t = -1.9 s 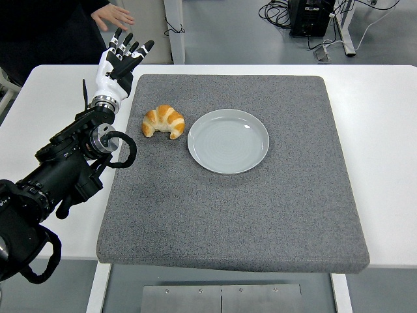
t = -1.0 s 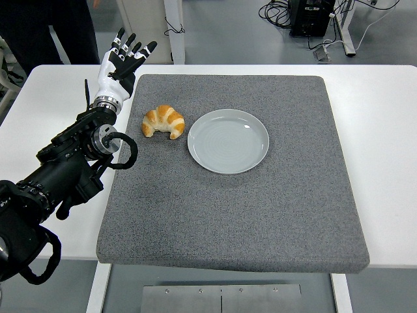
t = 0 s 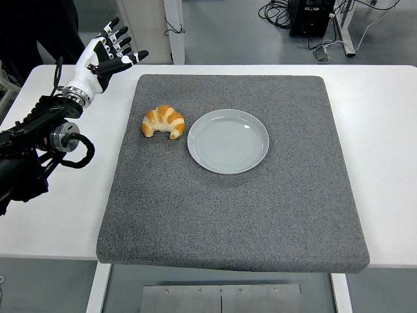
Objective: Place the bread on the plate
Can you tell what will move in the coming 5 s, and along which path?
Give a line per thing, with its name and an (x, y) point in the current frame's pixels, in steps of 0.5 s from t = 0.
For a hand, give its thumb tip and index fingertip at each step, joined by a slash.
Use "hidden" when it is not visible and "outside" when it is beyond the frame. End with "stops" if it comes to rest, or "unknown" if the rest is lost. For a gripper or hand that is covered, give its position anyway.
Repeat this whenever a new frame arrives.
croissant: (164, 121) (164, 121) (164, 121) (164, 121) (164, 121) (164, 121) (164, 121) (163, 122) (161, 116) (153, 81) (154, 60)
black and white robot hand: (147, 53)/(118, 19) (141, 75)/(123, 22) (140, 98)/(136, 43) (148, 118)/(157, 64) (157, 129)/(173, 76) (158, 134)/(175, 84) (161, 132)/(177, 86) (162, 133)/(178, 102) (160, 125)/(173, 104) (152, 91)/(166, 68) (154, 70)/(168, 47)

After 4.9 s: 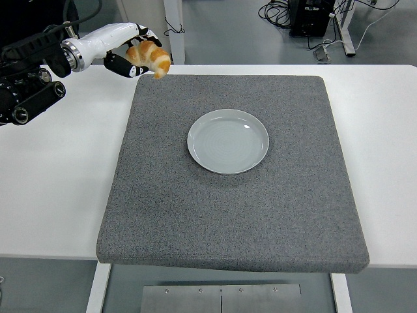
croissant: (149, 59) (171, 62) (209, 73) (235, 90) (231, 107) (227, 122) (225, 130) (227, 135) stops
black and white robot hand: (148, 69)/(162, 46) (170, 73)/(185, 49) (206, 83)/(224, 61) (232, 99)/(252, 78) (229, 115)/(248, 96) (225, 129)/(244, 111) (223, 137)/(242, 120) (224, 142)/(243, 125) (225, 147)/(248, 119) (228, 144)/(254, 95) (237, 121)/(250, 62)

